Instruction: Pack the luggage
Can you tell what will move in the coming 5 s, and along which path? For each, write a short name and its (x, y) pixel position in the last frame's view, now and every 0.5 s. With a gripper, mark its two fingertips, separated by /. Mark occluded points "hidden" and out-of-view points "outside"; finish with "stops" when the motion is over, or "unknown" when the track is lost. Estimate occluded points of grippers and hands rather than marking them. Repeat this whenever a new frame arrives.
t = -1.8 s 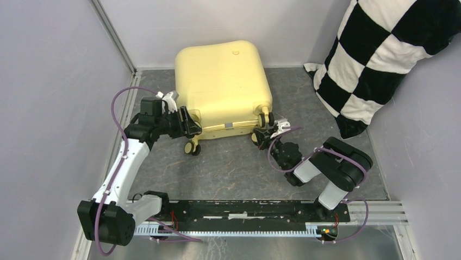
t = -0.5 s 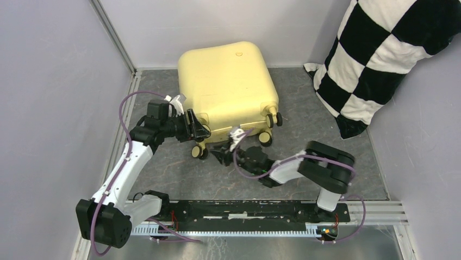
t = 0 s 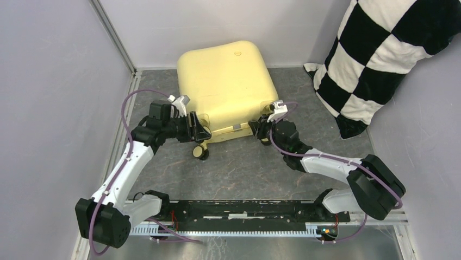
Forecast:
yellow hard-shell suitcase: (228, 94) (232, 90) (232, 89) (227, 85) (225, 85) (226, 85) (227, 85) (231, 83) stops
robot's left gripper: (201, 137)/(211, 136) (193, 95)/(209, 109) (178, 89)/(193, 98) (208, 121)/(213, 141) (239, 122)/(226, 141) (240, 120)/(231, 131) (250, 119)/(244, 130) (267, 111)/(264, 122) stops
robot's right gripper: (251, 120)/(254, 120) (286, 106)/(289, 106) (279, 112)/(282, 112) (273, 100)/(276, 100) (268, 102)/(273, 103) (266, 122)/(272, 121) (267, 141)/(272, 139) (261, 130)/(265, 126) (257, 124)/(261, 122) (259, 126)/(259, 126) (258, 130)/(258, 130)

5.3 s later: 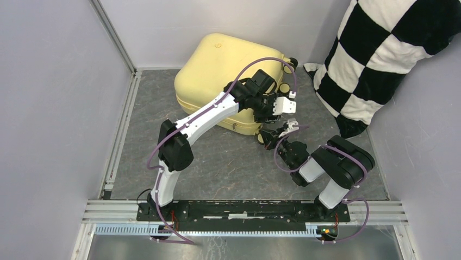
yellow hard-shell suitcase: (230, 83) (229, 83) (229, 83) (229, 83) (228, 82) (227, 82) (226, 82) (221, 87) (214, 95) stops
robot's left gripper: (270, 109)/(269, 121) (273, 106)/(273, 118) (273, 105)/(273, 117) (274, 105)/(274, 117) (274, 104)/(275, 116) (273, 104)/(273, 115) (273, 104)/(273, 116) (267, 107)/(268, 119) (253, 126)/(252, 142) (228, 91)/(237, 111) (129, 110)/(150, 113)
robot's right gripper: (259, 129)/(259, 129) (246, 133)/(246, 133) (254, 138)/(256, 137) (259, 137)/(266, 133) (254, 125)/(260, 122) (253, 125)/(253, 125) (244, 127)/(244, 127) (245, 136)/(250, 133) (280, 128)/(291, 128) (287, 129)/(306, 131) (303, 131)/(323, 136)

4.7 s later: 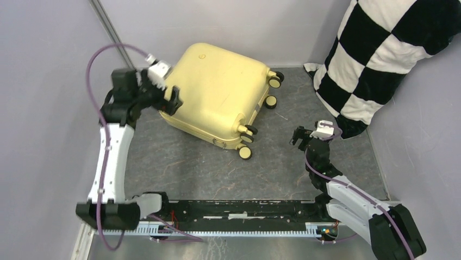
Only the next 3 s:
yellow hard-shell suitcase: (214, 96) (214, 96) (221, 92) (226, 88) stops
robot's left gripper: (165, 90)/(183, 102) (128, 115)/(147, 115) (160, 113)/(177, 114) (169, 121)/(186, 123) (169, 128)/(186, 131) (169, 122)/(187, 124) (166, 121)/(184, 122)
robot's right gripper: (296, 130)/(316, 134) (305, 131)/(325, 137) (310, 131)/(329, 139) (315, 132)/(335, 138) (317, 135)/(337, 138) (315, 128)/(336, 131) (316, 128)/(337, 130)

